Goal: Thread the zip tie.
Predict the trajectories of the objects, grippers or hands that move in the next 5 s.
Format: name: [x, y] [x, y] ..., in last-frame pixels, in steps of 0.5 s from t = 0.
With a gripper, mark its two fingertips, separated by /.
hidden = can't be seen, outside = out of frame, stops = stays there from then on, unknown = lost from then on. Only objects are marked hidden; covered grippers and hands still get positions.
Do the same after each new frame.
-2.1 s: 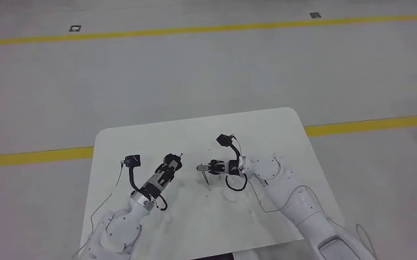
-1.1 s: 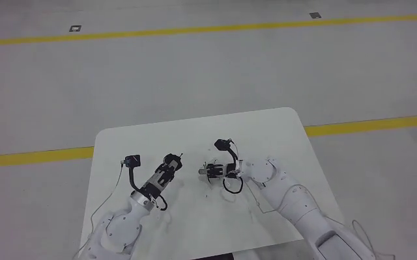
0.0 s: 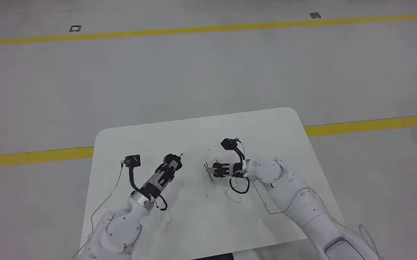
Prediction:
black zip tie: [210, 172] [210, 172] [210, 171] [210, 171] [211, 170] [211, 170] [211, 170] [211, 170] [212, 169] [217, 166] [224, 159]
robot's right gripper: [208, 171]/[213, 170] [208, 170]/[211, 170] [208, 170]/[210, 170] [210, 170]/[210, 170] [208, 170]/[215, 169] [208, 170]/[214, 169] [207, 170]/[213, 169] [207, 171]/[211, 170] [209, 170]/[209, 170] [213, 167]/[213, 167] [221, 157]/[221, 157]

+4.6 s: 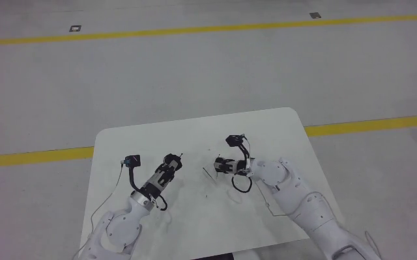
black zip tie: [176, 162] [176, 162] [176, 162] [176, 162] [176, 162] [177, 162] [182, 164] [181, 166] [187, 172] stops
black zip tie: [218, 166] [225, 157] [229, 154] [231, 151] [232, 147] [229, 145] [218, 143] [213, 142] [213, 142] [208, 143] [202, 149]
robot's left gripper: [179, 155]/[179, 155] [179, 155]/[179, 155] [179, 155]/[179, 155] [179, 155]/[179, 155] [179, 155]/[179, 155] [181, 156]/[181, 156] [185, 158]/[185, 158] [183, 158]/[183, 158] [190, 166]/[190, 166] stops
robot's right gripper: [214, 165]/[214, 165] [220, 154]/[221, 154] [224, 151]/[224, 151] [225, 148]/[225, 148] [228, 143]/[228, 143] [226, 139]/[225, 140] [212, 140]/[212, 140] [208, 140]/[208, 140] [208, 140]/[208, 140] [203, 141]/[203, 141] [197, 147]/[197, 147]

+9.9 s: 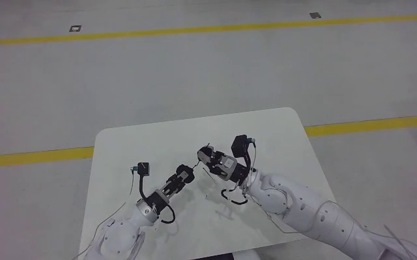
robot's right gripper: [198, 152]/[198, 151] [197, 152]/[198, 151] [197, 151]/[198, 151] [197, 151]/[197, 150] [196, 152]/[196, 152] [195, 154]/[195, 153] [197, 154]/[197, 154] [195, 157]/[195, 157] [196, 156]/[196, 156] [195, 157]/[195, 157] [194, 160]/[200, 151]

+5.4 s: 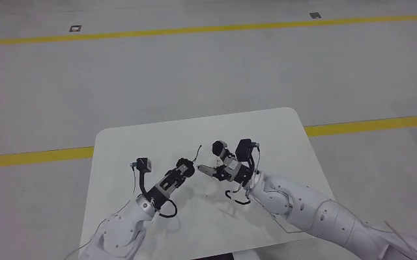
black zip tie: [188, 166] [197, 167] [197, 165] [197, 163] [197, 161] stops
black zip tie: [197, 155] [205, 156] [202, 152] [199, 148] [196, 144] stops
robot's left gripper: [190, 159]/[190, 159] [199, 160]/[199, 160] [199, 156]/[199, 156] [197, 154]/[197, 153] stops
robot's right gripper: [199, 168]/[215, 144] [214, 176]/[233, 142] [213, 180]/[234, 143] [213, 182]/[236, 143] [207, 175]/[232, 134] [205, 174]/[230, 133] [201, 169]/[225, 131] [203, 159]/[215, 139] [204, 156]/[212, 143] [205, 153]/[209, 146] [204, 153]/[208, 146]

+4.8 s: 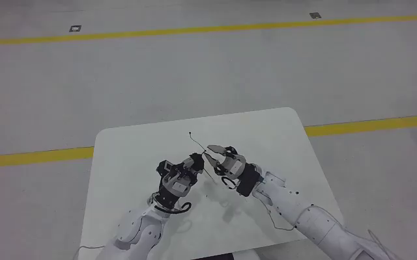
black zip tie: [198, 159] [198, 158] [198, 157] [199, 155] [200, 154] [199, 154] [194, 153] [188, 155] [182, 156] stops
black zip tie: [197, 143] [198, 141] [203, 142] [208, 148] [205, 150] [203, 151] [207, 149] [204, 149] [199, 149] stops
robot's left gripper: [198, 152]/[198, 152] [198, 151]/[198, 151] [197, 149]/[196, 149] [200, 147]/[199, 146] [201, 146]/[201, 146] [200, 146]/[199, 145] [193, 145]/[192, 145] [192, 149]/[192, 149] [179, 149]/[179, 148] [180, 152]/[180, 152] [180, 152]/[180, 152]
robot's right gripper: [204, 153]/[208, 146] [205, 150]/[206, 149] [205, 151]/[205, 150] [204, 153]/[204, 152] [204, 155]/[204, 154] [203, 156]/[203, 156] [212, 157]/[224, 138] [222, 163]/[246, 127] [230, 154]/[254, 125] [234, 152]/[256, 125] [234, 152]/[256, 125]

